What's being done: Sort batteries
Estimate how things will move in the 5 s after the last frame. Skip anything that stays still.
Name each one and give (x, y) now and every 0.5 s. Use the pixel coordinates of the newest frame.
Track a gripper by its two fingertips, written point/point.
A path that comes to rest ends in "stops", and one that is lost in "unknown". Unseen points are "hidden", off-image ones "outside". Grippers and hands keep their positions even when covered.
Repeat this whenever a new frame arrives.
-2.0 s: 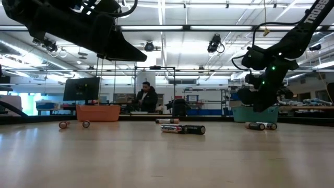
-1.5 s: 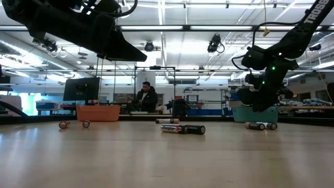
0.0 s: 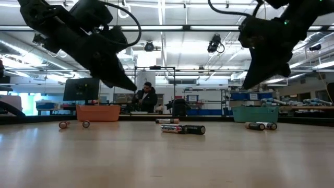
silver Energizer battery: (167, 121) (167, 121) (167, 121) (167, 121) (167, 121) (167, 121) (167, 121) (173, 110) (179, 99) (184, 88) (186, 77)
robot's left gripper: (135, 89)/(135, 89) (133, 93)/(132, 92) (137, 91)/(137, 91) (151, 101)/(151, 101) (157, 116)/(158, 117) (158, 120)/(158, 122) (156, 124)/(156, 125) (156, 124)/(155, 125) (164, 112)/(164, 111) (176, 84)/(175, 82) (180, 73)/(179, 70)
robot's right gripper: (245, 88)/(246, 88) (270, 111)/(273, 111) (228, 103)/(235, 105) (207, 93)/(212, 96) (209, 94)/(213, 96) (209, 94)/(213, 96) (209, 94)/(213, 96) (210, 95)/(214, 97) (201, 83)/(204, 86) (195, 75)/(197, 74) (191, 68)/(192, 66)

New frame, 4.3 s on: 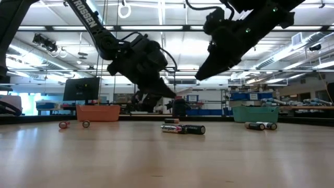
silver Energizer battery: (183, 92) (185, 82) (187, 71) (196, 56) (208, 40) hidden hidden hidden hidden hidden hidden
robot's left gripper: (173, 95)/(172, 94) (179, 75)/(178, 73) (181, 71)/(179, 69) (184, 74)/(181, 69) (184, 80)/(180, 73) (184, 81)/(179, 74) (184, 80)/(179, 74) (184, 81)/(179, 74) (184, 79)/(180, 74) (154, 86)/(147, 85) (165, 107)/(154, 108)
robot's right gripper: (197, 78)/(199, 80) (191, 68)/(192, 66) (191, 68)/(191, 67) (193, 58)/(193, 58) (287, 0)/(283, 8) outside outside outside outside outside (303, 49)/(299, 53)

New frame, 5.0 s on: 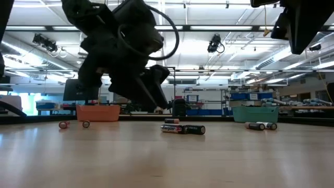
silver Energizer battery: (174, 129) (174, 129) (174, 129) (176, 116) (185, 53) (191, 23) (194, 8) (209, 5) (270, 4) hidden hidden
robot's left gripper: (165, 107)/(154, 108) (168, 125)/(156, 128) (171, 132)/(164, 134) (166, 129)/(163, 129) (180, 59)/(178, 56) (190, 12)/(188, 7) (191, 8)/(189, 3) (193, 13)/(189, 2) (195, 29)/(186, 11) (194, 31)/(185, 13) (194, 31)/(185, 14)
robot's right gripper: (303, 49)/(299, 53) (297, 48)/(294, 52) (296, 48)/(293, 52) (294, 45)/(291, 49) (224, 20)/(224, 25) (206, 0)/(202, 6) outside/(197, 2) (202, 3)/(201, 5) outside outside outside

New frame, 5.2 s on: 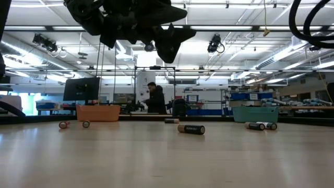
black and copper Duracell battery: (255, 126) (255, 126) (255, 126) (255, 126) (255, 126) (254, 126) (254, 126) (225, 98) (178, 51) (158, 22) (155, 15)
robot's left gripper: (194, 32)/(184, 14) (188, 42)/(180, 28) (159, 69)/(158, 68) (149, 82)/(149, 82) (150, 83)/(149, 82) (149, 83)/(149, 83) (149, 83)/(149, 83) (150, 79)/(150, 79) (150, 32)/(149, 31) (155, 26)/(148, 15) (159, 12)/(152, 0)
robot's right gripper: outside outside outside (247, 84)/(249, 86) (252, 107)/(258, 109) (255, 118)/(262, 120) (252, 129)/(258, 129) (248, 129)/(250, 129) (179, 64)/(181, 65) (156, 20)/(158, 23) (155, 18)/(157, 20)

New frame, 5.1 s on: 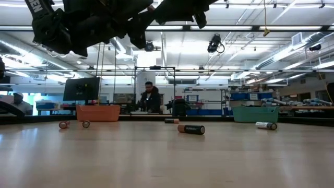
black and copper Duracell battery: (155, 15) (155, 14) (156, 26) (157, 41) (119, 72) (102, 99) hidden hidden hidden hidden hidden
robot's left gripper: (160, 10)/outside (159, 6)/(156, 2) (159, 9)/(157, 6) (160, 34)/(159, 32) (119, 80)/(119, 80) (102, 100)/(102, 101) (104, 113)/(104, 114) (103, 114)/(104, 115) (108, 105)/(108, 107) (131, 73)/(131, 73) (101, 87)/(100, 87)
robot's right gripper: (155, 17)/(157, 20) (154, 15)/(156, 18) (153, 15)/(159, 22) (172, 20)/(178, 25) (200, 66)/(205, 65) (204, 73)/(208, 71) (204, 73)/(208, 72) (204, 72)/(208, 71) (205, 72)/(208, 71) (221, 79)/(224, 79) (221, 79)/(224, 79)

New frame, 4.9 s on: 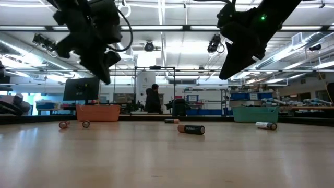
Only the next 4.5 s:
silver and black battery: (86, 124) (86, 124) (88, 124) (94, 124) (131, 99) (185, 33) (188, 17) (187, 19) (205, 18) hidden
robot's left gripper: (108, 83)/(108, 83) (89, 101)/(82, 102) (91, 119)/(79, 121) (89, 127)/(80, 129) (125, 118)/(123, 118) (183, 44)/(182, 42) (187, 26)/(186, 24) (188, 27)/(186, 25) (189, 45)/(187, 40) (181, 69)/(181, 68)
robot's right gripper: (221, 79)/(224, 79) (221, 79)/(224, 79) (221, 79)/(223, 79) (222, 79)/(224, 79) (228, 75)/(229, 75) (196, 17)/(197, 22) (189, 10)/(194, 18) (184, 9)/(185, 12) (187, 9)/(188, 12) (312, 6)/(312, 14)

